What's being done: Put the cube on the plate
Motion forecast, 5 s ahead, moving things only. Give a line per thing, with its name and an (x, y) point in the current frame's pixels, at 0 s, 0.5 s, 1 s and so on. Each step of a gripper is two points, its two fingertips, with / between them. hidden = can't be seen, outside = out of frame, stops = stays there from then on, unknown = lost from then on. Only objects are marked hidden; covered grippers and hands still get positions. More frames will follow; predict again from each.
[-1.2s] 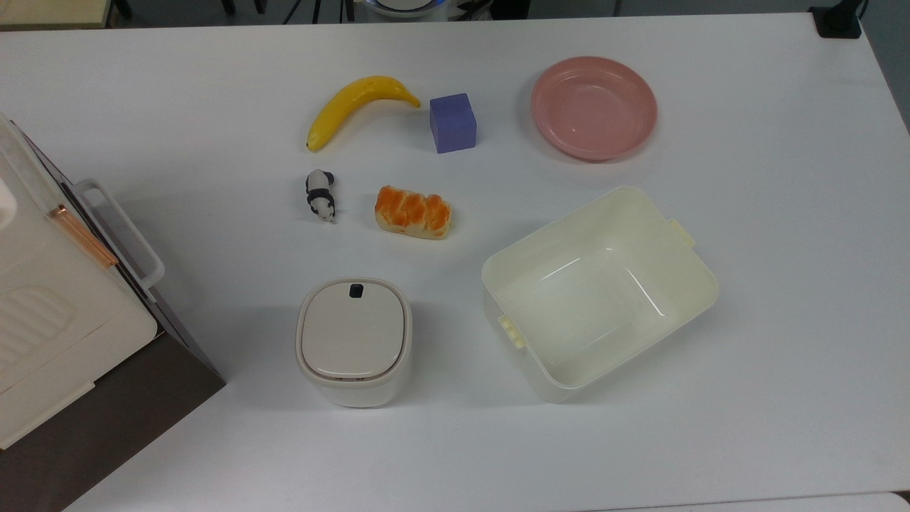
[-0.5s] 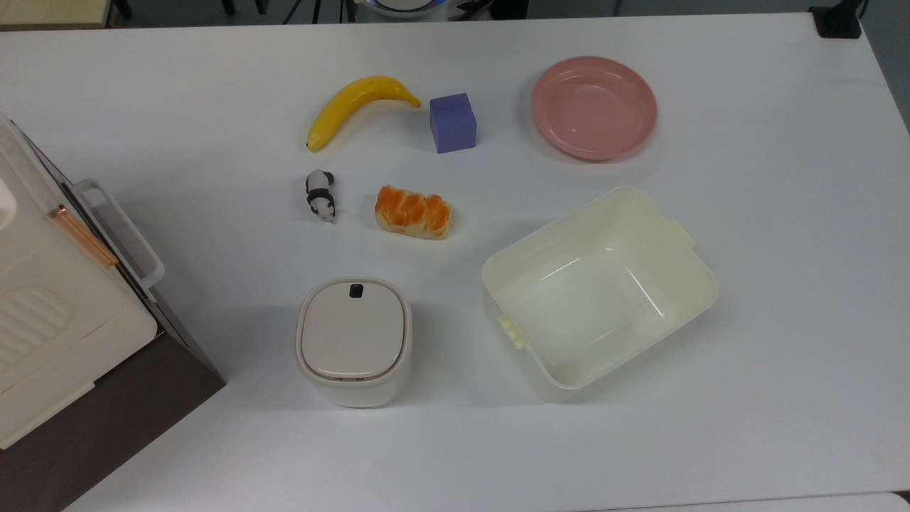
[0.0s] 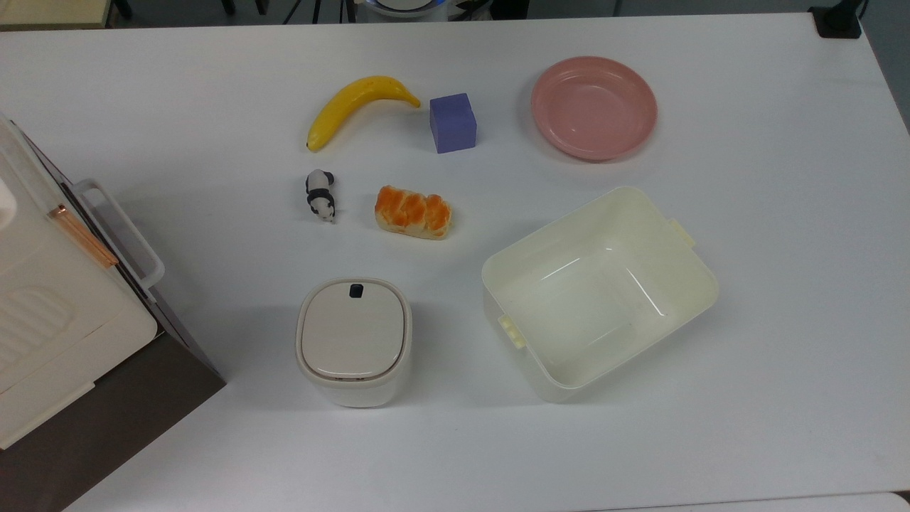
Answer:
purple cube: (452, 122) (452, 122) (452, 122) (452, 122) (452, 122) (452, 123) (453, 123) (484, 114) (560, 93) (607, 100) (611, 125)
gripper: (269, 8)/(349, 16) (275, 15)/(354, 20) (295, 31)/(371, 34) (344, 67)/(414, 64) (396, 97)/(457, 85) (422, 125)/(475, 110) (435, 134)/(469, 123) (464, 125)/(494, 114) (555, 100)/(583, 88) (595, 85)/(640, 70) (567, 96)/(621, 85)

